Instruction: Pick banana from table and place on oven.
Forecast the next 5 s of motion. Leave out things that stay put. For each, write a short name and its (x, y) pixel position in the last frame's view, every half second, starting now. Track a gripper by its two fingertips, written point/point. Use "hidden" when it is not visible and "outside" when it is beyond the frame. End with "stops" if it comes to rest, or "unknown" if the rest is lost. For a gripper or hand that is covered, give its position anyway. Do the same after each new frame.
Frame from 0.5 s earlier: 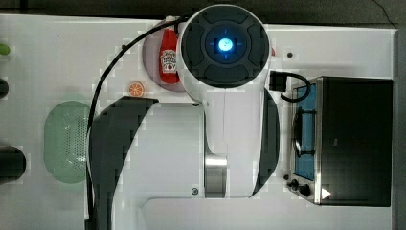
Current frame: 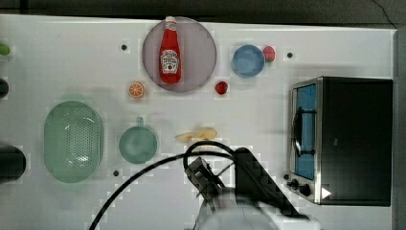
peeled yellow banana: (199, 137) (199, 137) (199, 137) (199, 137) (199, 137) hidden hidden hidden hidden (315, 119) hidden
gripper: (236, 214)/(205, 173) (236, 167)/(208, 130) (219, 154)/(199, 130) (219, 139)/(202, 117) (208, 149)/(193, 128) (200, 149)/(191, 136) (204, 139)/(199, 132) (204, 128)/(198, 119) (245, 110)/(237, 95) (332, 136)/(326, 121) (377, 159)/(369, 149)

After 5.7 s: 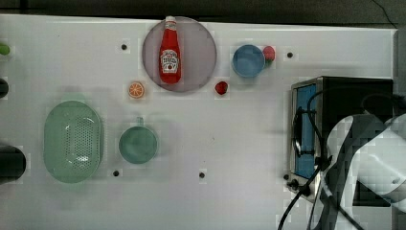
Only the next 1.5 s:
gripper: (383, 161)/(355, 137) (390, 162)/(356, 135) (305, 126)/(271, 89) (196, 135)/(167, 104)

